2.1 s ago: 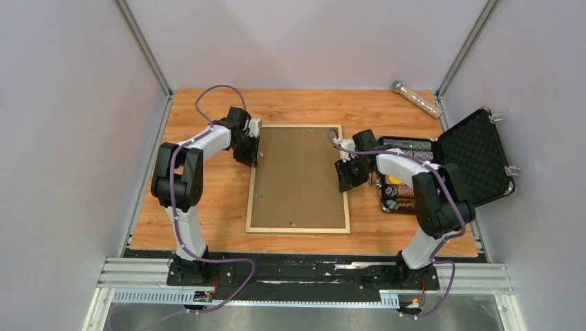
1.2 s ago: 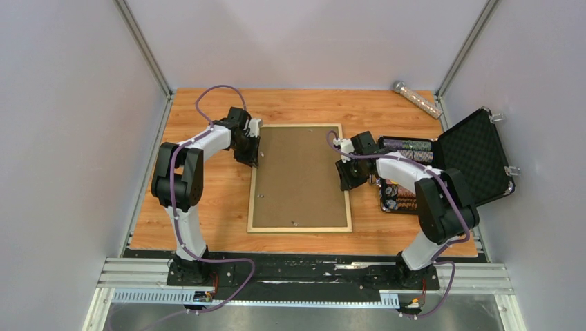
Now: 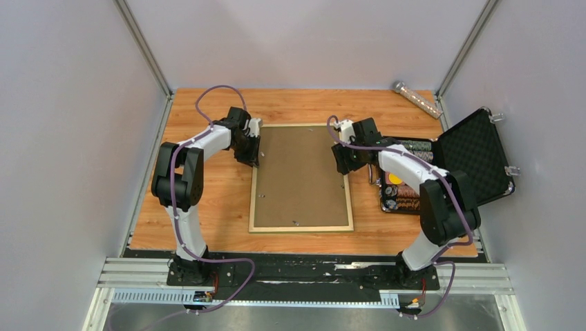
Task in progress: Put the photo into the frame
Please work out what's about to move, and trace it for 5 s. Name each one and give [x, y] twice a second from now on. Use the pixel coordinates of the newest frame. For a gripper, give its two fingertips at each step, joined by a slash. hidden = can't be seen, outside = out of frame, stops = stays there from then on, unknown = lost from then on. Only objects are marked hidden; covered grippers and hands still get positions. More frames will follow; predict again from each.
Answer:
robot's left gripper: [255, 166]/[259, 166] [255, 166]/[259, 167] [255, 166]/[259, 167] [255, 166]/[259, 167] [255, 166]/[259, 167] [256, 166]/[259, 166] [257, 166]/[261, 167] [257, 166]/[261, 167] [257, 166]/[261, 167] [256, 166]/[262, 166] [253, 156]/[269, 158]
robot's right gripper: [339, 170]/[350, 164] [338, 148]/[350, 144] [334, 145]/[346, 142] [336, 143]/[343, 141] [340, 142]/[343, 141] [340, 143]/[343, 142] [343, 146]/[346, 143] [340, 149]/[349, 146] [343, 163]/[352, 162] [344, 169]/[348, 168] [343, 169]/[347, 168]

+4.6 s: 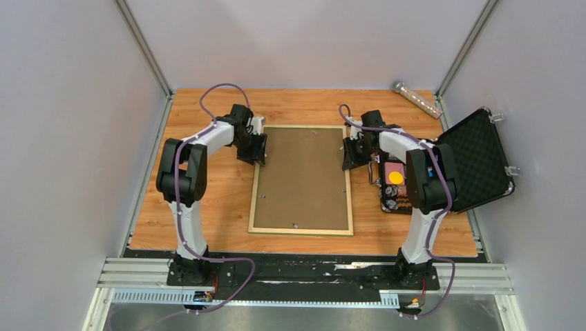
robot's left gripper: [254, 164]/[265, 165] [255, 154]/[269, 155] [259, 154]/[264, 154] [259, 154]/[264, 154] [258, 154]/[263, 154] [248, 153]/[267, 158] [242, 173]/[261, 180] [249, 183]/[265, 194] [251, 187]/[265, 200] [252, 189]/[264, 198] [253, 189]/[262, 196]

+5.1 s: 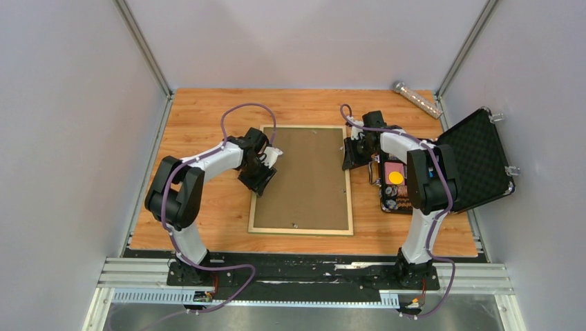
robot's left gripper: [253, 189]/[262, 196] [253, 187]/[264, 195] [253, 187]/[263, 194] [254, 187]/[261, 192] [254, 187]/[261, 193] [253, 187]/[261, 192] [250, 183]/[261, 192] [252, 186]/[260, 192] [252, 186]/[260, 192] [251, 185]/[260, 192] [242, 177]/[259, 190]

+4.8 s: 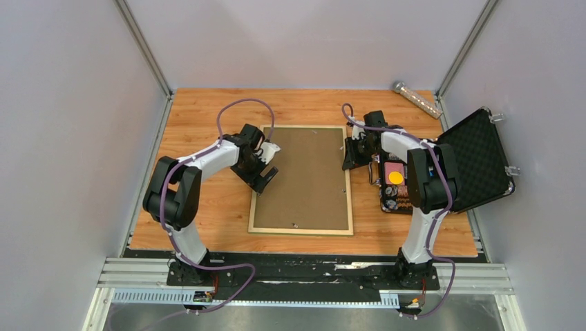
wooden picture frame: [302, 179] [302, 178] [297, 182] [297, 190] [295, 194] stops
robot's left gripper: [245, 178]/[261, 192] [233, 165]/[251, 176] [227, 161]/[246, 170] [225, 157]/[245, 166] [241, 146]/[259, 155] [251, 145]/[267, 153] [251, 146]/[266, 154] [250, 148]/[263, 155] [247, 149]/[259, 155] stops
robot's right gripper: [344, 169]/[347, 168] [343, 166]/[347, 165] [333, 161]/[336, 159] [320, 156]/[321, 153] [312, 155]/[313, 152] stops

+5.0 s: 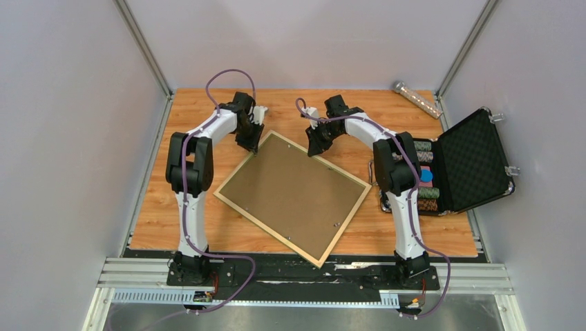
wooden picture frame: [295, 196] [295, 196] [295, 196] [295, 196] [295, 196] [289, 190] [282, 185] [277, 180] stops
robot's left gripper: [251, 151]/[255, 152] [248, 151]/[256, 152] [242, 151]/[258, 154] [246, 151]/[262, 153] [256, 146]/[265, 148] [259, 146]/[259, 146] [228, 150]/[228, 150] [222, 158]/[222, 158] stops
robot's right gripper: [310, 155]/[312, 153] [311, 155]/[312, 153] [311, 155]/[312, 153] [312, 156]/[317, 152] [316, 157]/[322, 152] [323, 167]/[329, 162] [328, 171]/[337, 166] [330, 177]/[341, 173] [328, 181]/[339, 177] stops

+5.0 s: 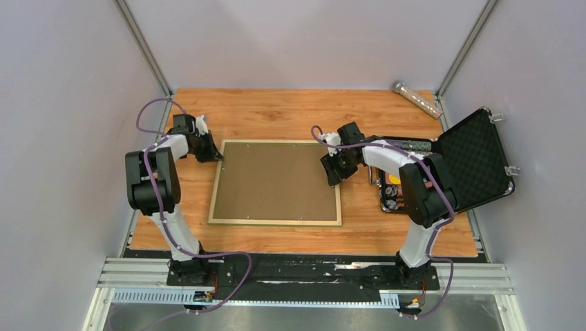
wooden picture frame: [277, 182] [277, 182] [277, 182] [277, 182] [277, 183] [277, 183] [280, 181] [291, 176] [297, 174] stops
robot's left gripper: [222, 159]/[222, 159] [222, 159]/[222, 159] [222, 159]/[222, 159] [222, 159]/[222, 159] [222, 159]/[222, 159] [222, 159]/[222, 159] [223, 160]/[224, 159] [236, 157]/[248, 154] [228, 153]/[247, 152] [214, 156]/[236, 162] [213, 163]/[234, 169]
robot's right gripper: [330, 184]/[338, 178] [332, 185]/[338, 180] [333, 185]/[338, 180] [330, 184]/[338, 178] [332, 185]/[338, 181] [332, 185]/[338, 181] [335, 180]/[340, 177] [347, 170]/[355, 167] [342, 161]/[356, 152] [323, 213]/[330, 195] [321, 222]/[324, 206]

